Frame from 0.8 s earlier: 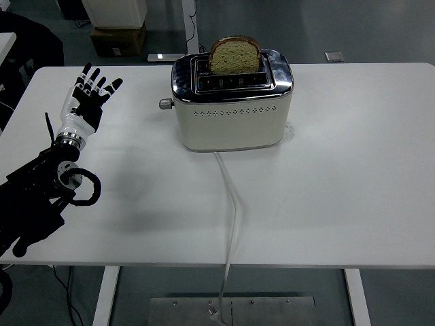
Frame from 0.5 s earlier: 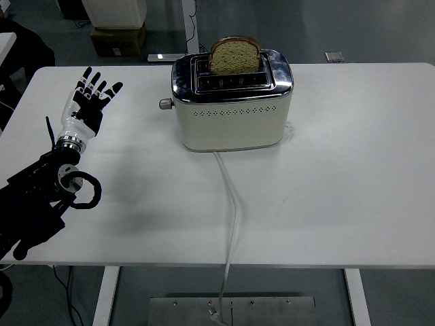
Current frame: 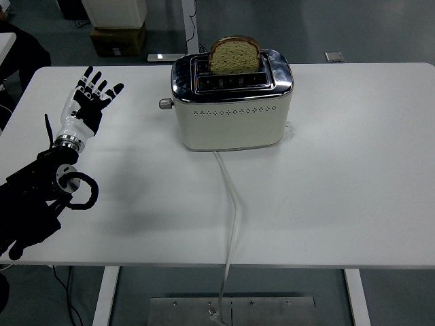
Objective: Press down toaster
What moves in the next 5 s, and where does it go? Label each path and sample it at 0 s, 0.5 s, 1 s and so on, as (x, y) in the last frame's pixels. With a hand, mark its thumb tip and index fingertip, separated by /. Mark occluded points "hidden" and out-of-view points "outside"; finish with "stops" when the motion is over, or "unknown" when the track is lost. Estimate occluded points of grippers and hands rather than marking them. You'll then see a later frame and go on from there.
silver toaster lever: (167, 104) (167, 104) (167, 104) (167, 104) (167, 104) (167, 104) (167, 104) (168, 106) (174, 117) (175, 120) (175, 125)
slice of bread: (235, 59) (235, 59) (235, 59) (235, 59) (235, 59) (235, 59) (235, 59) (236, 61) (239, 70) (240, 74) (240, 77)
left robot hand: (123, 85)/(107, 81) (101, 94)/(83, 87) (101, 109)/(84, 87) (108, 124)/(94, 87) (113, 144)/(113, 98) (130, 150)/(139, 99) (139, 153)/(149, 102) (146, 158)/(157, 107) (153, 167)/(163, 118) (153, 171)/(164, 122) (152, 177)/(163, 128)

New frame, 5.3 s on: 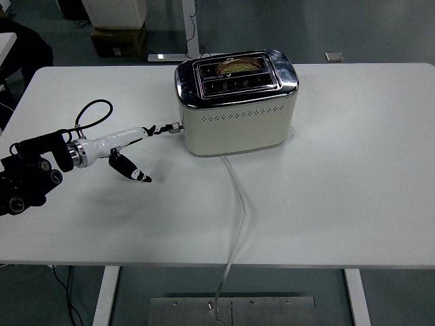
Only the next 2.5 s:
silver toaster lever: (175, 128) (173, 118) (172, 111) stops
slice of bread: (239, 79) (237, 69) (237, 61) stops
left robot hand: (152, 180)/(162, 132) (148, 179)/(156, 131) (133, 141)/(126, 106) (118, 97)/(100, 80) (123, 82)/(106, 75) (131, 79)/(115, 73)

